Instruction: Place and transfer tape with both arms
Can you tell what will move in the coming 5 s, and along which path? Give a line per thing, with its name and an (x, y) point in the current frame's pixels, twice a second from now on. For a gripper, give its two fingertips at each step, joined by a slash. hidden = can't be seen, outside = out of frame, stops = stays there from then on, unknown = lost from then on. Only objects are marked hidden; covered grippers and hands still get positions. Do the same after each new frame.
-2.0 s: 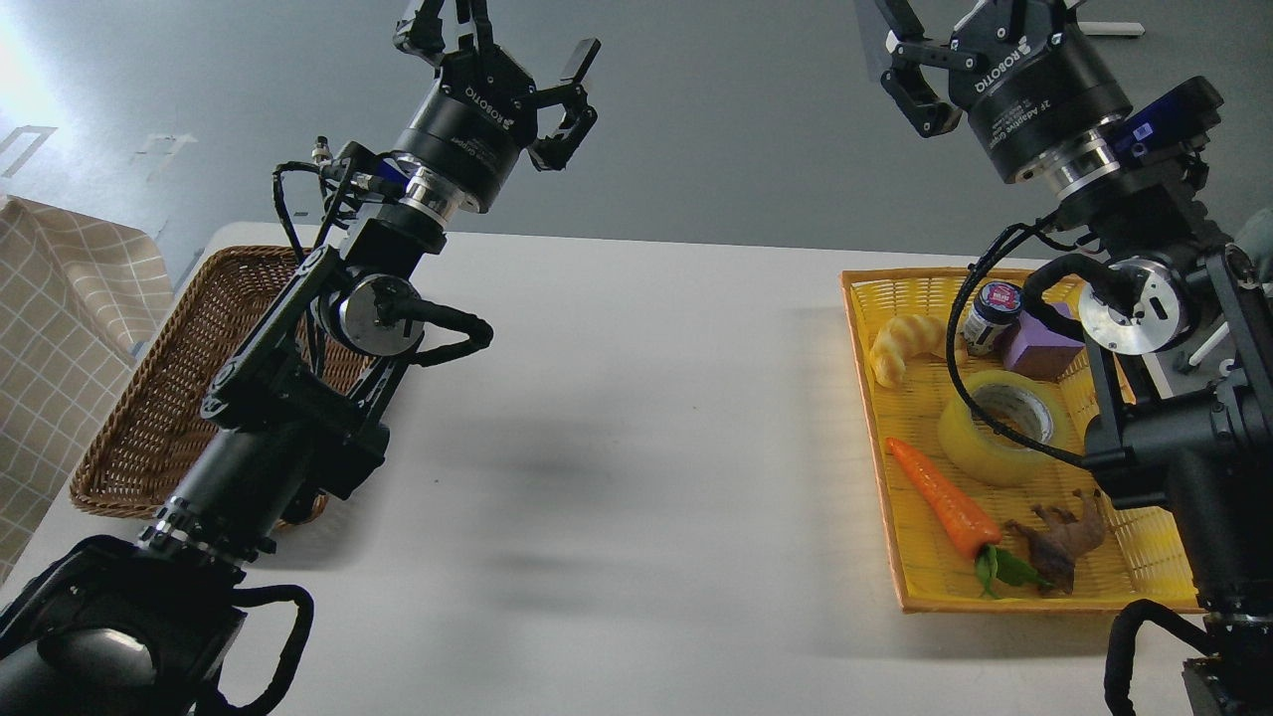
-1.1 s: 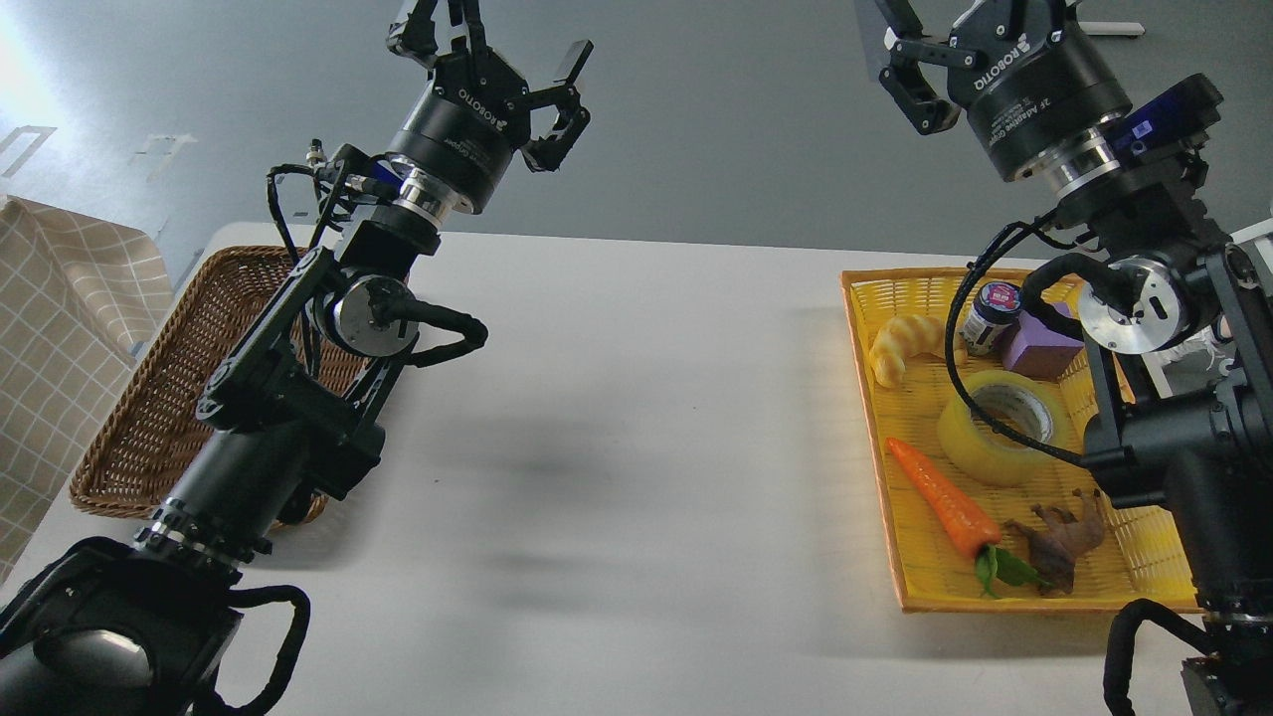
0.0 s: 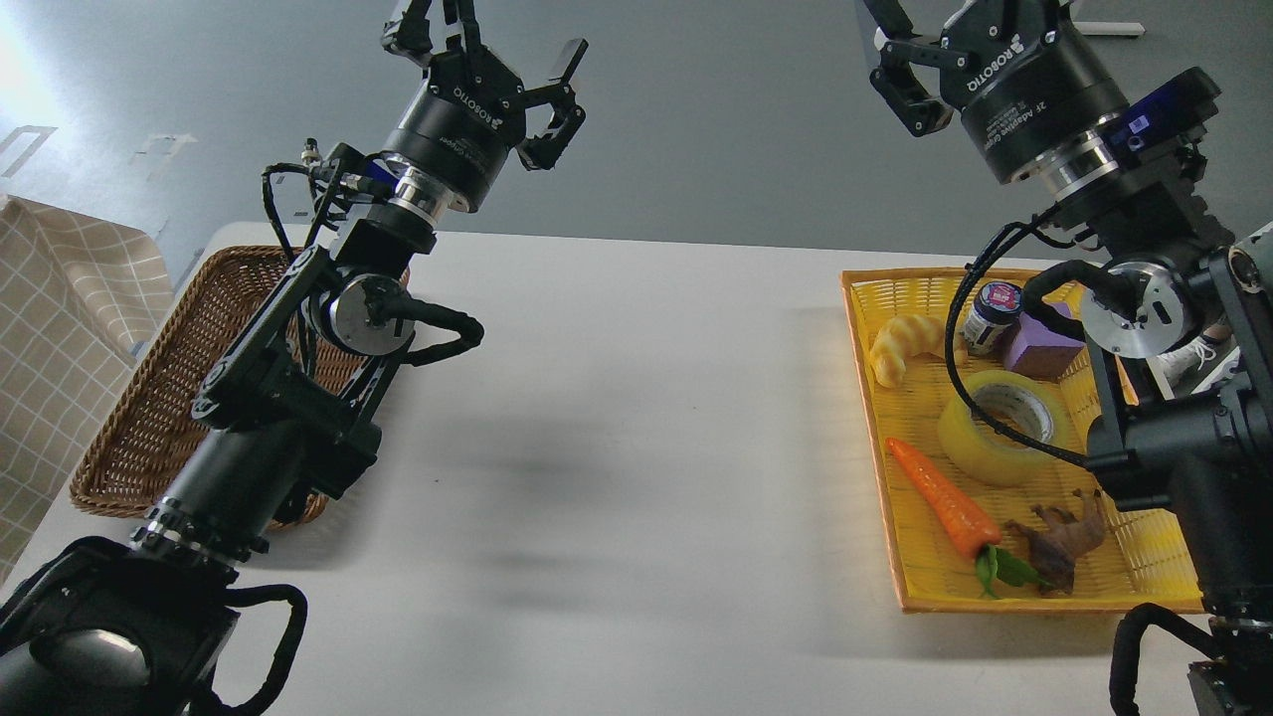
robot's left gripper: outside/(570, 37) outside/(576, 42) outside/(578, 44) outside/(568, 52) outside/(572, 57) outside/(564, 62) outside/(561, 62) outside/(559, 54) outside/(547, 57) outside/(546, 67) outside/(539, 73)
robot's right gripper: outside outside outside outside/(1124, 6) (1106, 103)/(1165, 125) (1093, 231)/(1162, 239) (1082, 319)/(1152, 328) (1047, 373)/(1108, 374) (1032, 400)/(1092, 400) (1024, 414)/(1085, 417) (1007, 389)/(1067, 388)

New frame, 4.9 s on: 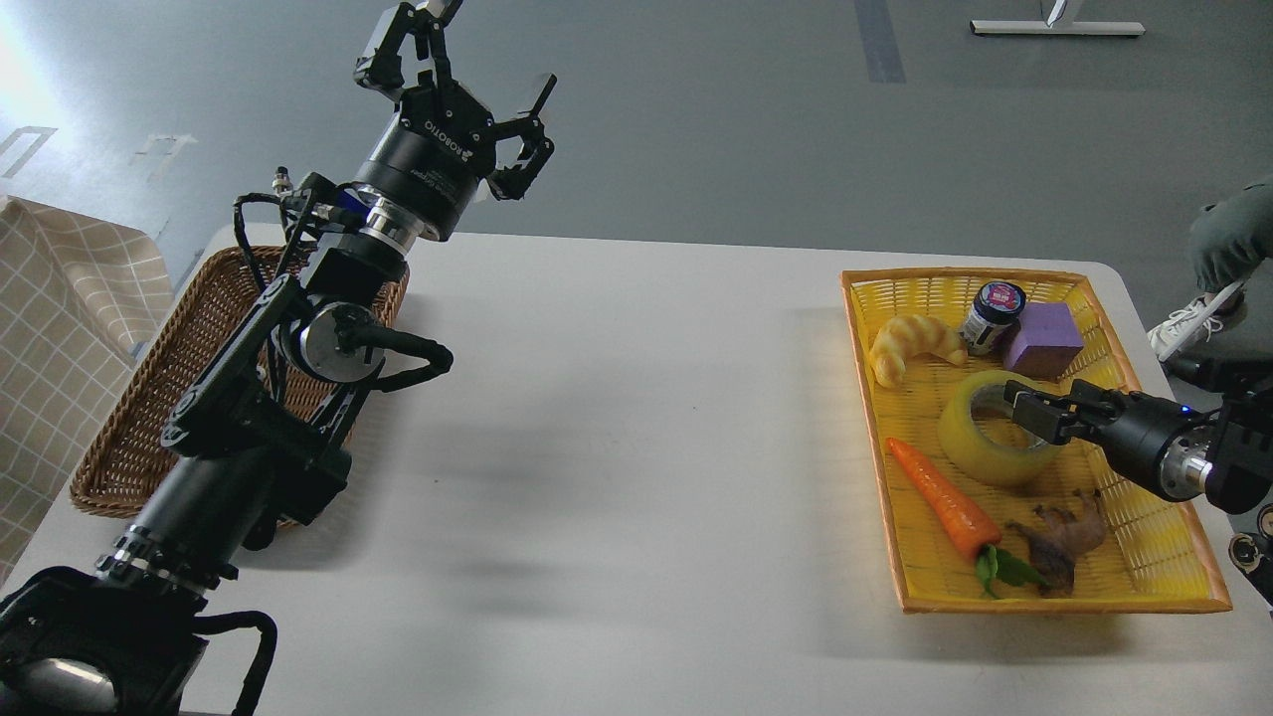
yellow tape roll: (1002, 426) (1002, 426) (1002, 426) (1002, 426) (1002, 426) (1002, 426) (1002, 426) (998, 429) (992, 438) (1002, 434) (970, 379)
robot's left gripper: outside/(540, 72) outside/(533, 76) outside/(532, 82) (449, 2)/(527, 85) (455, 7)/(531, 90) (458, 6)/(534, 89) (460, 10)/(535, 93) stops
robot's right gripper: (1007, 389)/(1068, 388) (1000, 402)/(1060, 400) (1021, 391)/(1072, 389) (1012, 396)/(1063, 394) (1014, 402)/(1058, 401) (1011, 405)/(1043, 405) (1026, 409)/(1047, 409) (1034, 409)/(1049, 409) (1033, 422)/(1045, 422) (1047, 414)/(1057, 415) (1050, 348)/(1060, 350)

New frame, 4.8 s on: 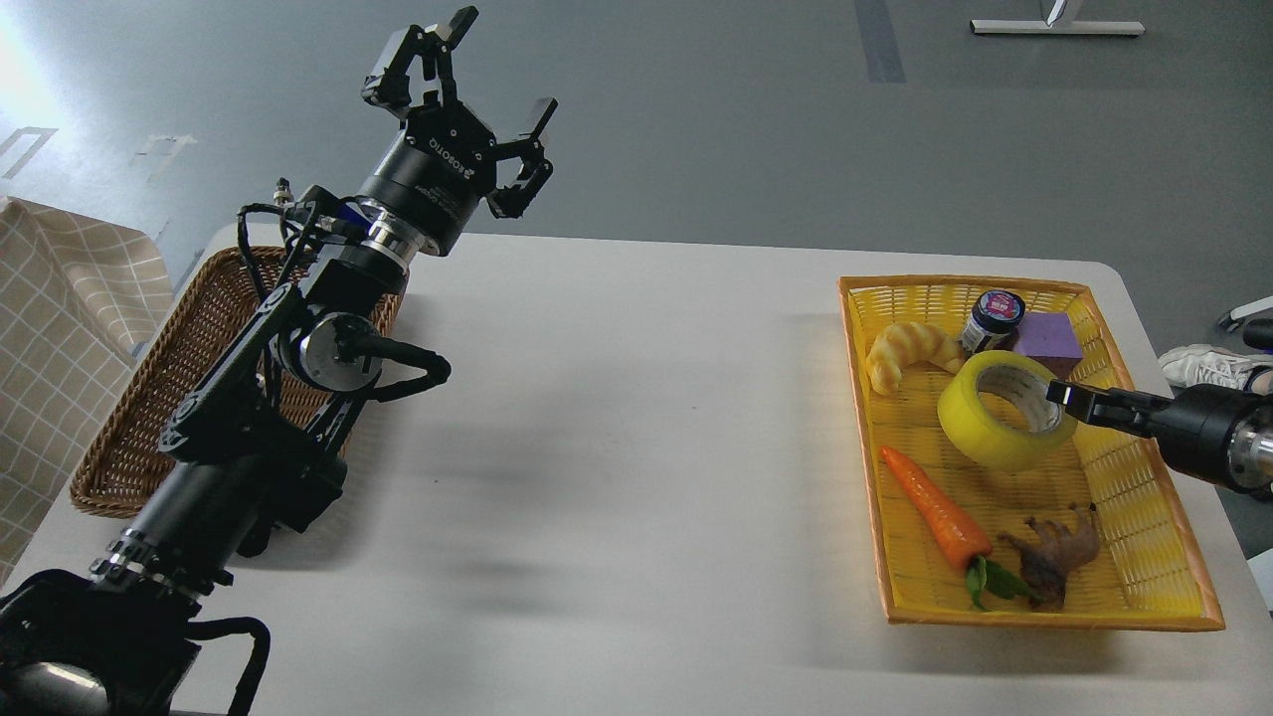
yellow tape roll: (1005, 410) (914, 328) (804, 286) (672, 350) (635, 396) (625, 410) (640, 413) stops
robot's left gripper: (467, 14)/(541, 97) (466, 14)/(541, 96) (460, 11)/(535, 94) (447, 7)/(523, 90) (440, 4)/(516, 87) (430, 15)/(507, 96) (430, 16)/(506, 97) (426, 22)/(503, 102) (432, 29)/(507, 110) (420, 20)/(495, 104) outside/(493, 83)
robot's right gripper: (1054, 394)/(1064, 395) (1033, 257)/(1043, 258) (842, 243)/(850, 243) (705, 313)/(714, 312) (669, 357)/(678, 354) (646, 379)/(655, 376) (647, 378)/(670, 372) (697, 328)/(764, 326) (656, 207)/(726, 213) (780, 70)/(825, 117) outside/(939, 37)

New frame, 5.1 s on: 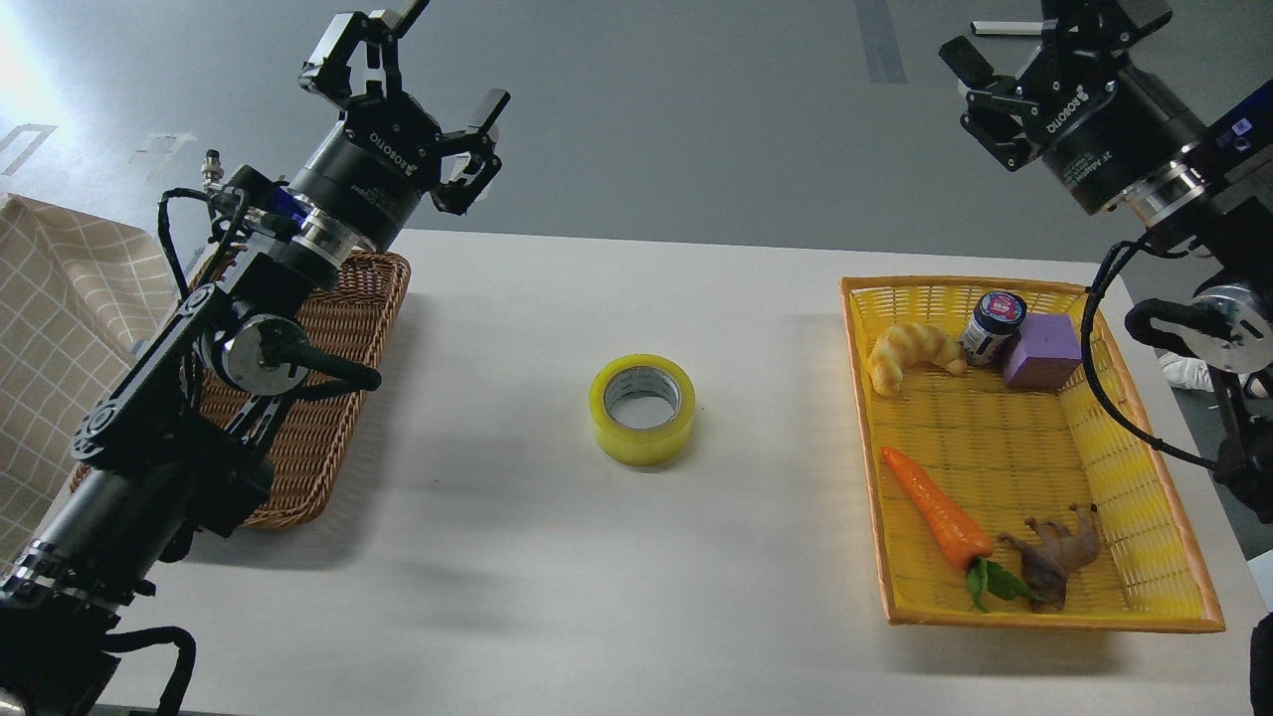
robot's left gripper: outside/(494, 87) (407, 20)/(484, 105) (377, 9)/(446, 91) (484, 36)/(485, 95) (584, 171)/(517, 157) (586, 261)/(513, 241) (616, 296)/(543, 274) (629, 328)/(557, 309) (636, 362)/(567, 342) (636, 385)/(568, 366) (632, 389)/(579, 374)
robot's right gripper: outside/(949, 38) outside/(1021, 60) outside/(1066, 48) outside/(1072, 54) outside/(1077, 67) outside/(1078, 83) (1198, 1)/(1080, 92) (1197, 12)/(1080, 102) (1197, 17)/(1081, 106) (1215, 32)/(1097, 118) (1220, 51)/(1104, 134)

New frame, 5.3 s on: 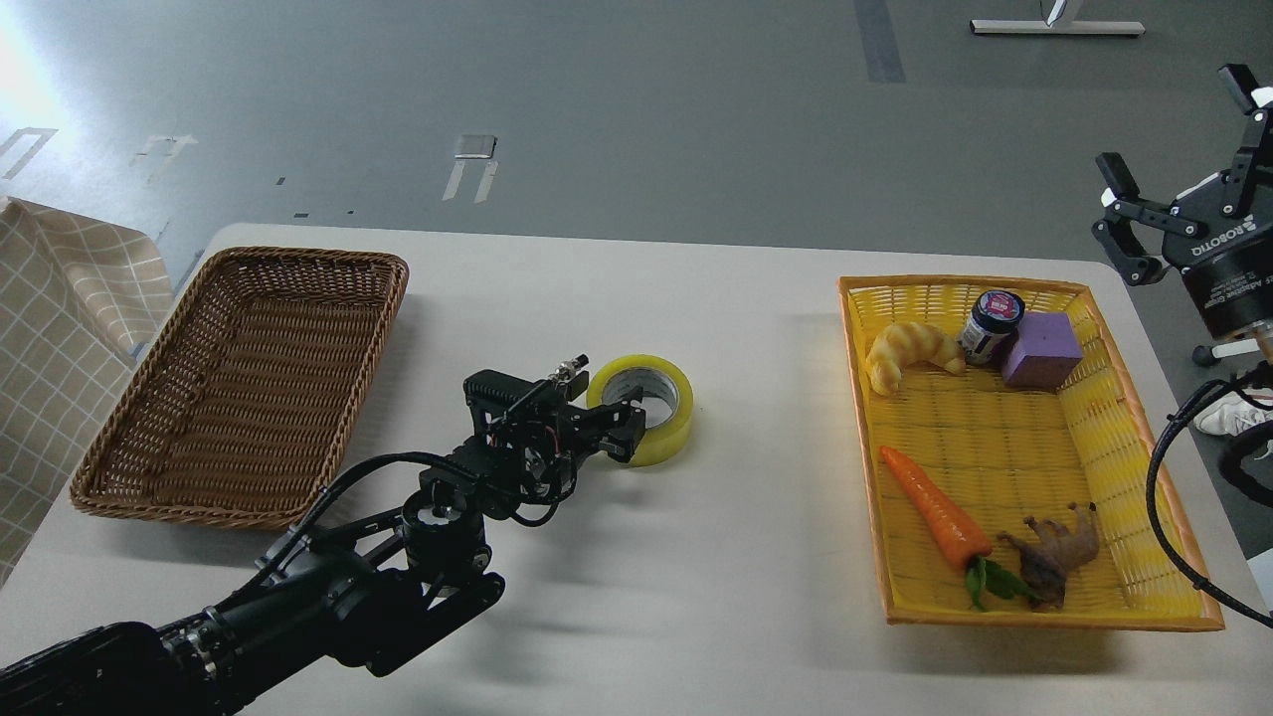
yellow tape roll: (642, 410) (642, 388) (643, 354) (637, 320) (510, 273) (375, 225) (272, 325) stops
robot's left gripper: (634, 391)/(600, 381) (624, 390)/(606, 384) (636, 360)/(619, 354) (623, 297)/(604, 289) (545, 195)/(525, 183) (365, 190)/(343, 175) (218, 291)/(192, 279) (212, 310)/(182, 299) (234, 215)/(198, 207) (318, 17)/(286, 63) outside/(495, 35)
robot's right gripper: (1229, 67)/(1112, 148) (1231, 80)/(1116, 160) (1231, 87)/(1116, 165) (1237, 84)/(1120, 162) (1231, 88)/(1114, 165) (1247, 91)/(1128, 167) (1242, 103)/(1124, 177) (1246, 114)/(1128, 187) (1245, 116)/(1127, 188) (1252, 99)/(1131, 174) (1236, 64)/(1114, 143)

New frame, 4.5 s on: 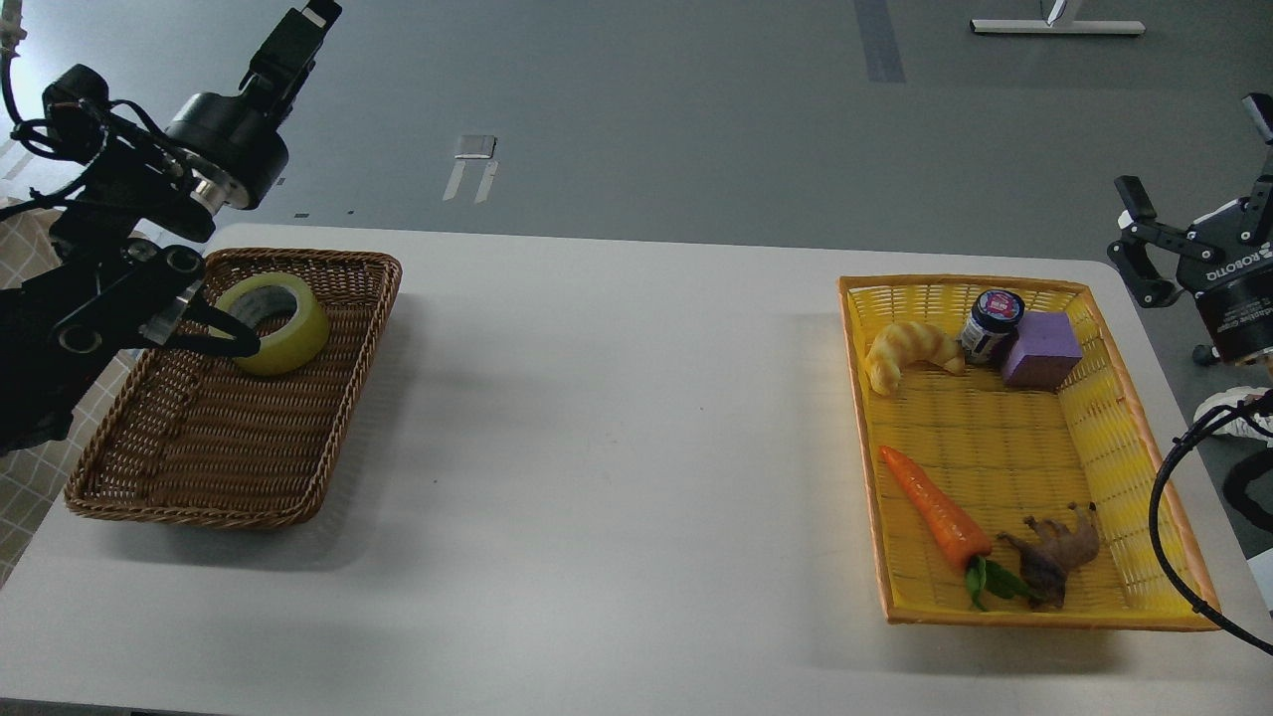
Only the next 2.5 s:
robot's left gripper: (320, 6)/(293, 56) outside/(519, 36) outside/(566, 17) outside/(531, 62) outside/(539, 57) outside/(540, 57)
robot's right gripper: (1252, 99)/(1132, 174) (1225, 62)/(1104, 142) outside/(991, 55) outside/(915, 24) stops

